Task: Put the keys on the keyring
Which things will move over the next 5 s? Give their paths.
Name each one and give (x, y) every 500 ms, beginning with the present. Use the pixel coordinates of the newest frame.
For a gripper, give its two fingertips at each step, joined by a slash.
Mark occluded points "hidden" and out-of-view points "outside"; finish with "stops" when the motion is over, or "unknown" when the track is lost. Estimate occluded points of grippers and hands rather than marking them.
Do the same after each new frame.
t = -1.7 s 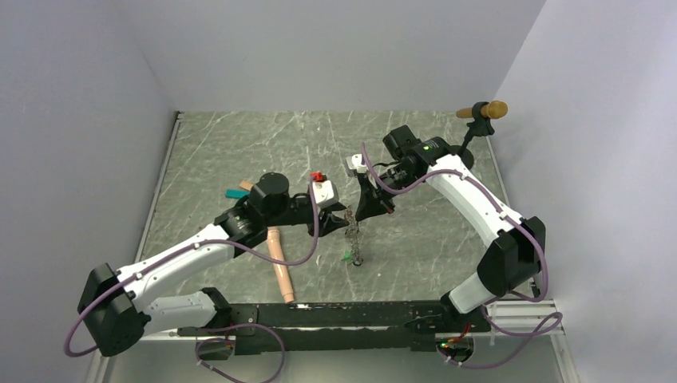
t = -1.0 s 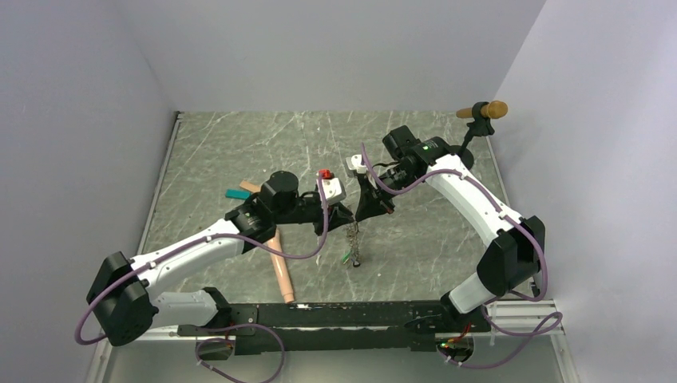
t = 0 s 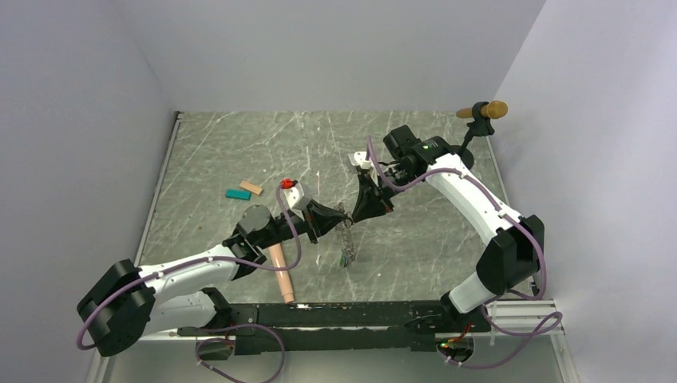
robot's left gripper: (347, 214)/(347, 214) (348, 208)/(348, 208) (348, 214)/(348, 214) (352, 220)/(352, 220) (350, 214)/(350, 214) (350, 213)/(350, 213) (344, 208)/(349, 222) (344, 198)/(348, 213) (349, 213)/(351, 222) (353, 217)/(354, 220) (354, 217)/(355, 221)

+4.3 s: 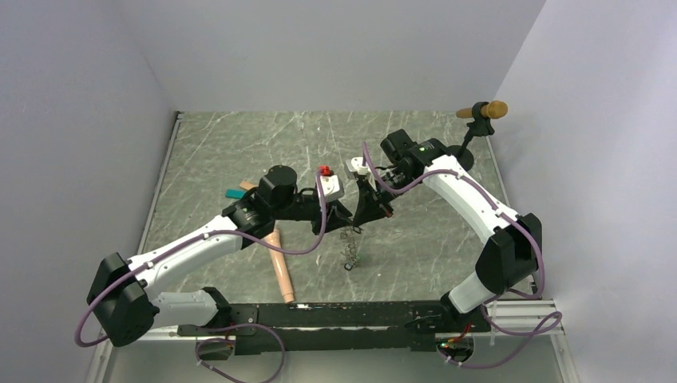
metal keyring with tagged keys: (349, 243) (348, 244) (348, 245) (347, 245) (347, 238) (348, 236) (344, 238) (334, 231) (333, 232) (334, 227) (337, 227)
robot's left gripper: (352, 216)/(353, 222) (354, 217)/(355, 220) (354, 220)/(354, 220) (347, 222)/(347, 222) (348, 217)/(348, 217) (350, 216)/(350, 216) (348, 214)/(348, 214) (351, 211)/(351, 211) (353, 212)/(353, 212) (352, 207)/(352, 207) (352, 201)/(352, 201)
robot's right gripper: (354, 224)/(354, 224) (354, 224)/(354, 224) (354, 224)/(354, 224) (353, 225)/(352, 223) (353, 225)/(351, 221) (353, 221)/(353, 220) (351, 221)/(351, 221) (350, 221)/(350, 221) (350, 221)/(350, 221) (350, 215)/(350, 215) (352, 206)/(352, 206)

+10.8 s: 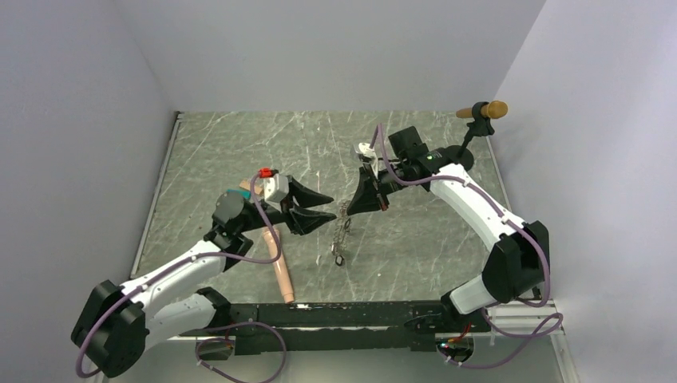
metal keyring with tagged keys: (342, 231) (345, 246) (342, 245) (343, 248) (342, 243) (343, 237) (344, 237) (341, 235) (340, 232) (339, 228) (335, 227)
robot's left gripper: (333, 200)/(336, 215) (341, 211)/(341, 223) (349, 222)/(349, 225) (349, 222)/(349, 222) (344, 223)/(344, 223) (343, 216)/(343, 216) (341, 215)/(341, 215) (339, 212)/(339, 212) (340, 211)/(340, 211) (339, 208)/(339, 208) (340, 205)/(340, 205)

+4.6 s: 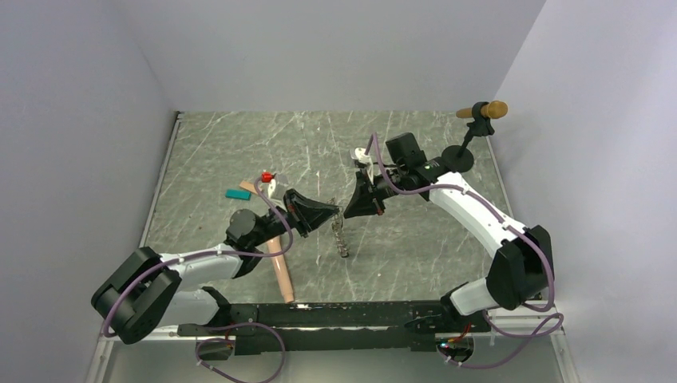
metal keyring with tagged keys: (338, 227) (334, 227) (335, 227) (345, 231) (343, 235) (344, 237) (352, 237) (352, 239) (352, 241) (348, 240) (343, 239)
robot's left gripper: (338, 208)/(338, 208) (342, 203)/(342, 203) (343, 202)/(343, 202) (338, 212)/(338, 212) (345, 215)/(345, 215) (345, 216)/(345, 216) (340, 201)/(344, 215) (347, 216)/(353, 230) (350, 218)/(354, 226) (356, 222)/(356, 222) (350, 226)/(350, 226)
robot's right gripper: (344, 216)/(344, 216) (341, 214)/(341, 214) (341, 211)/(341, 211) (350, 216)/(350, 213) (347, 221)/(346, 214) (345, 219)/(345, 219) (352, 218)/(352, 218) (356, 221)/(356, 221) (356, 221)/(356, 221) stops

